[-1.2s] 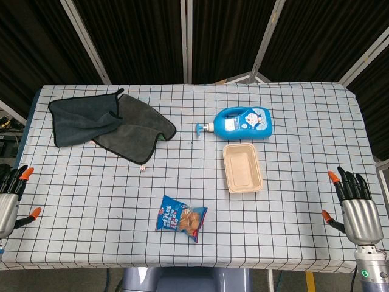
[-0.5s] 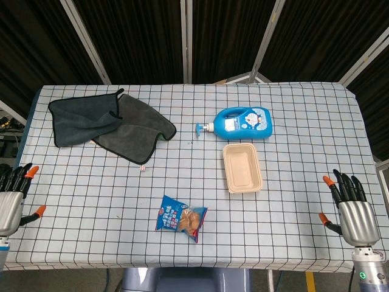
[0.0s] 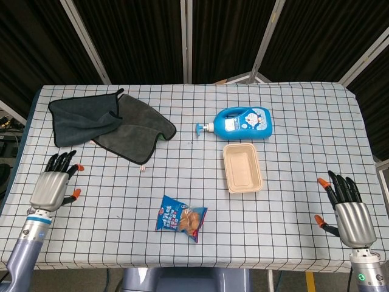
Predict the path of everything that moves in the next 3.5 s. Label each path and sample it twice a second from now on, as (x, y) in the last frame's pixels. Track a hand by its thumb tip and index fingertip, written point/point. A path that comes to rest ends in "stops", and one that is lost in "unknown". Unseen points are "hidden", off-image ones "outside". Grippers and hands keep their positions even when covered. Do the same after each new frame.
small white die: (143, 169) (143, 169) (143, 169) (143, 169) (147, 169) (142, 165) (143, 170) (137, 182)
left robot hand: (80, 190)/(83, 169) (113, 180)/(116, 165) (135, 175)/(139, 159) (142, 174)/(144, 163) (147, 172)/(150, 165) (143, 169)/(145, 162) (135, 170)/(138, 147) (123, 175)/(127, 138)
right robot hand: (316, 216)/(319, 179) (312, 219)/(313, 182) (314, 218)/(317, 181) (317, 218)/(322, 179) (318, 218)/(323, 180) (316, 219)/(321, 181) (313, 220)/(317, 183) (311, 221)/(313, 184)

